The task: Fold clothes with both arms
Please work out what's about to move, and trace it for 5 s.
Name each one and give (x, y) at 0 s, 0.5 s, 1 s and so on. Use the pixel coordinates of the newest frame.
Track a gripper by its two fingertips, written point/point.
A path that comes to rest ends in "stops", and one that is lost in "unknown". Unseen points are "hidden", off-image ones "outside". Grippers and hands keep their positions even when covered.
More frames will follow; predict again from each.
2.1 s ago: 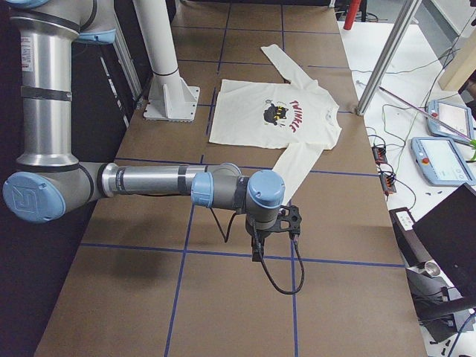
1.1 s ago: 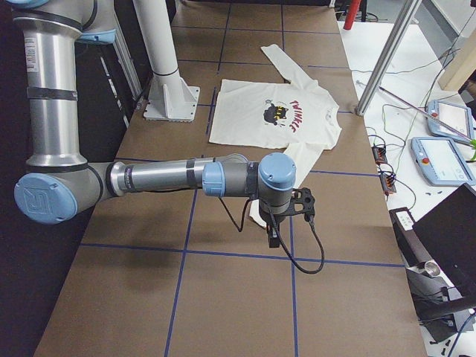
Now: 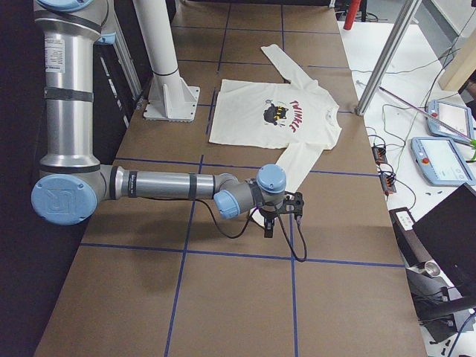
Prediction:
robot's right gripper: (268, 209)/(266, 230) (261, 210)/(259, 230) (259, 211)/(257, 231) (259, 212)/(258, 229) (260, 218)/(260, 221) (265, 210)/(265, 210) (281, 171)/(281, 172) (300, 118)/(300, 118) (314, 82)/(314, 82) (297, 64)/(297, 64) (286, 64)/(286, 65)

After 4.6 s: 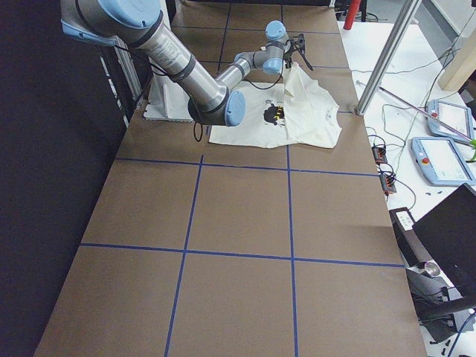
robot's left gripper: outside outside outside outside (289, 1)/(288, 6) (284, 26)/(286, 33) (277, 34)/(281, 41) (275, 37)/(278, 44) (271, 42)/(275, 49) stops
robot's right gripper: (292, 63)/(292, 64) (285, 65)/(285, 65) (274, 65)/(275, 67) (269, 60)/(271, 73) (279, 66)/(280, 80) (297, 84)/(295, 98) (303, 120)/(304, 134) (300, 141)/(302, 158) stops

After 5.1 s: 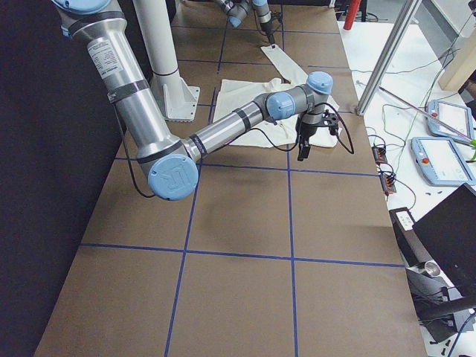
robot's left gripper: (270, 43)/(273, 49) (270, 44)/(273, 49) (270, 46)/(272, 49) (271, 48)/(272, 48) (273, 47)/(274, 47) (286, 51)/(286, 51) (295, 54)/(295, 54) (296, 64)/(296, 65) (289, 93)/(289, 93) (281, 117)/(282, 117) (273, 122)/(275, 125)
robot's right gripper: (298, 143)/(300, 160) (298, 143)/(300, 160) (297, 142)/(299, 159) (297, 142)/(299, 159) (293, 145)/(295, 162) (282, 164)/(283, 183) (270, 186)/(271, 207) (265, 194)/(267, 215) (265, 195)/(266, 216) (266, 195)/(267, 216) (267, 191)/(269, 212)

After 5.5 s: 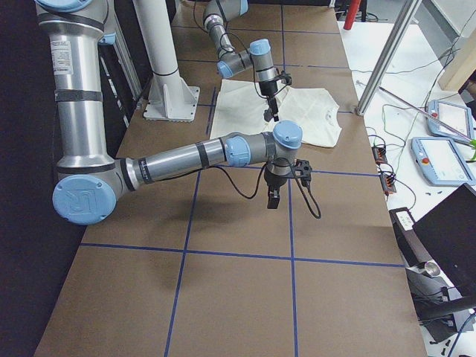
robot's left gripper: (279, 110)/(281, 116) (280, 86)/(280, 94) (269, 65)/(265, 74) (264, 58)/(260, 67) (263, 57)/(259, 65) (263, 56)/(259, 64) (263, 56)/(259, 64) (263, 57)/(259, 65) (254, 62)/(253, 70) (234, 74)/(235, 81) (226, 77)/(227, 83)
robot's right gripper: (274, 180)/(273, 200) (269, 164)/(266, 183) (253, 148)/(248, 165) (236, 139)/(230, 154) (223, 135)/(219, 150) (217, 135)/(213, 148) (215, 138)/(213, 146) (214, 141)/(214, 141) (217, 136)/(217, 136) (220, 130)/(220, 131) (222, 129)/(222, 130)

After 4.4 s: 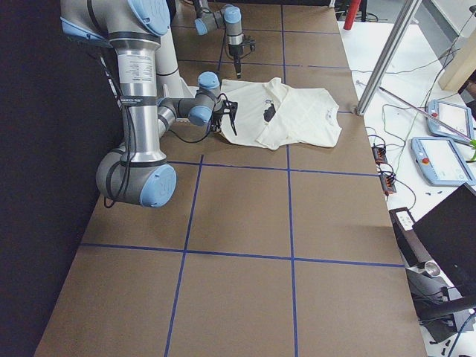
cream long-sleeve printed shirt: (277, 115) (278, 115) (278, 115) (278, 114) (278, 114) (277, 113) (264, 109) (255, 106) (262, 105) (269, 105) (273, 106)
robot's left gripper: (239, 71)/(240, 78) (227, 77)/(228, 84) (225, 78)/(226, 84) (225, 79)/(225, 83) (225, 81)/(225, 81) (224, 74)/(224, 74) (215, 66)/(215, 66) (198, 55)/(198, 55) (220, 55)/(220, 56) (258, 53)/(258, 53) (282, 58)/(282, 58)
robot's right gripper: (219, 131)/(219, 132) (221, 129)/(221, 130) (222, 129)/(222, 129) (222, 129)/(222, 129) (222, 129)/(222, 129) (221, 126)/(221, 127) (211, 121)/(211, 122) (200, 116)/(200, 117) (230, 115)/(229, 116) (269, 118)/(269, 119) (297, 121)/(297, 122)

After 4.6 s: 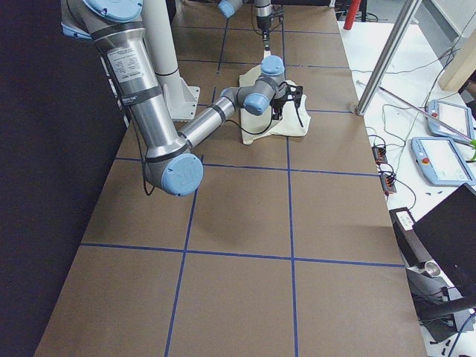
robot's left gripper: (266, 51)/(266, 51) (286, 61)/(286, 61) (293, 65)/(293, 65) (296, 67)/(296, 67) (297, 69)/(297, 69) (297, 65)/(297, 70) (296, 58)/(296, 66) stops
robot's right gripper: (279, 118)/(279, 118) (301, 124)/(301, 124) (308, 133)/(308, 134) (308, 131)/(308, 131) (308, 129)/(308, 130) (307, 120)/(304, 132) (285, 121)/(281, 136) (267, 125)/(263, 140) (263, 132)/(259, 145) (260, 137)/(258, 141) (248, 138)/(248, 138)

